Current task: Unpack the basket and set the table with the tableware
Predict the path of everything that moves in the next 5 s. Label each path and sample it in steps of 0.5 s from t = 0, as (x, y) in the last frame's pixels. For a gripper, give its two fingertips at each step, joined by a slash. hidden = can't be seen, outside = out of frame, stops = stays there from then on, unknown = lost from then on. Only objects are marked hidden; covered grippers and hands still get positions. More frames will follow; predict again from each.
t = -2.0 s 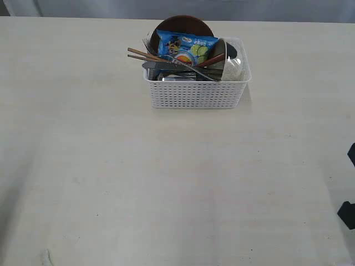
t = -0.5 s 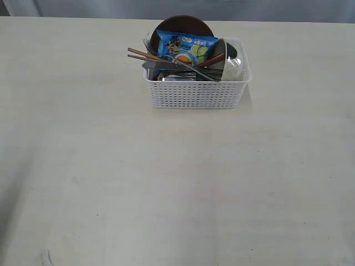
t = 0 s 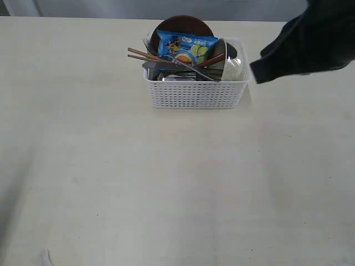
silver fork: (180, 62) (180, 62) (180, 62) (180, 62) (180, 62) (180, 62) (180, 62) (180, 57) (165, 63) (123, 124) (128, 157)
robot's right gripper: (269, 58)/(269, 58) (240, 88)/(240, 88) (187, 44)/(187, 44) (180, 51)/(180, 51) (173, 51)/(188, 45) (169, 67)/(183, 60) (170, 72)/(182, 66) (177, 61)/(178, 60) (162, 69)/(164, 68) (117, 127)/(120, 127) (128, 161)/(131, 161)

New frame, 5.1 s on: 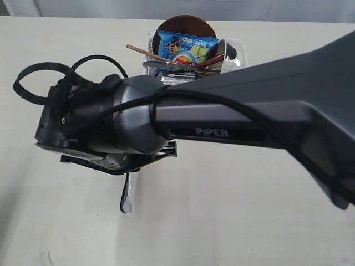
silver fork: (129, 163) (122, 158) (120, 157) stops
robot's right gripper: (131, 161)/(134, 161) (121, 157)/(124, 157) (119, 155)/(122, 155) (107, 156)/(130, 155) (101, 112)/(117, 109) (192, 44)/(192, 44) (198, 44)/(198, 44) (178, 66)/(192, 49) (166, 69)/(180, 48) (165, 72)/(178, 51) (166, 74)/(179, 53)

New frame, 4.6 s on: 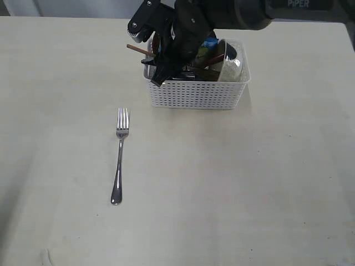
silver table knife: (181, 67) (181, 67) (181, 67) (181, 67) (181, 67) (181, 65) (183, 65) (186, 68) (187, 72) stops
white plastic basket: (196, 75) (196, 75) (196, 75) (196, 75) (196, 75) (198, 77) (200, 80) (202, 83) (204, 85) stops
brown round plate: (185, 42) (185, 42) (185, 42) (185, 42) (185, 42) (185, 43) (186, 46) (189, 50) stops
blue chip bag: (186, 51) (186, 51) (186, 51) (186, 51) (186, 51) (187, 53) (188, 57) (191, 60) (192, 63) stops
pale ceramic bowl: (226, 62) (226, 62) (226, 62) (226, 62) (226, 62) (227, 64) (228, 67) (231, 71) (232, 73) stops
reddish wooden spoon: (190, 69) (190, 69) (190, 69) (190, 69) (190, 69) (191, 71) (193, 75) (195, 78) (196, 80) stops
shiny steel cup: (177, 80) (177, 80) (177, 80) (177, 80) (177, 80) (180, 83) (182, 87) (184, 90) stops
wooden chopstick: (172, 63) (172, 63) (172, 63) (172, 63) (172, 63) (173, 62) (177, 63) (181, 66) (182, 70) stops
wooden chopstick: (173, 63) (173, 63) (173, 63) (173, 63) (173, 63) (173, 63) (174, 69) (176, 73) (179, 76) stops
robot's right gripper: (165, 72)/(178, 52) (167, 74)/(180, 54) (170, 78)/(184, 58) (163, 70)/(177, 50) (159, 75)/(172, 54) (162, 70)/(166, 63) (167, 61)/(169, 58) (171, 65)/(173, 62) (171, 68)/(173, 64) (173, 70)/(175, 67) (175, 68)/(176, 65)

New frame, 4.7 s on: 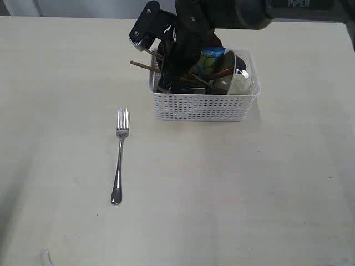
silver table knife: (187, 72) (187, 72) (187, 72) (187, 70) (187, 58) (188, 47) (185, 38) (167, 41) (140, 54) (103, 104) (83, 139)
robot's right gripper: (173, 70)/(175, 67) (175, 68)/(176, 65) (175, 68)/(176, 65) (171, 74)/(179, 61) (175, 67)/(175, 66) (175, 45)/(175, 45) (174, 16)/(175, 15) outside (118, 9)/(119, 8) (84, 81)/(85, 81) (79, 115)/(80, 115)

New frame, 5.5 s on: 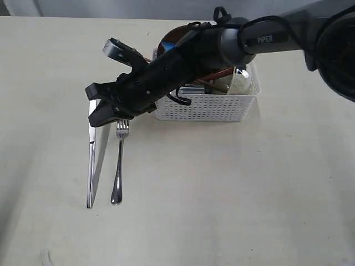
silver fork: (120, 156) (133, 152) (141, 149) stops
silver table knife: (92, 148) (101, 146) (107, 146) (109, 151) (104, 154) (104, 154) (104, 154) (104, 154) (102, 157) stops
robot's right gripper: (92, 123)/(93, 123) (92, 127)/(93, 127) (96, 121)/(96, 121) (104, 129)/(105, 129) (90, 129)/(111, 130) (109, 126)/(117, 124) (127, 159)/(128, 159) (120, 179)/(120, 179) (103, 182)/(103, 182) (158, 128)/(158, 128) (167, 145)/(167, 145)

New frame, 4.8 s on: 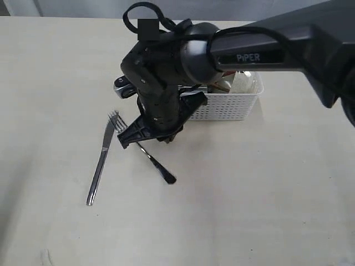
silver fork: (141, 149) (140, 151) (135, 153) (127, 156) (120, 157) stops
robot's right gripper: (167, 137)/(168, 137) (159, 153)/(159, 153) (150, 167)/(150, 167) (134, 182)/(134, 182) (126, 182)/(126, 182) (123, 180)/(123, 180) (145, 104)/(145, 104) (209, 51)/(209, 51) (237, 42)/(237, 42) (221, 28)/(221, 28) outside

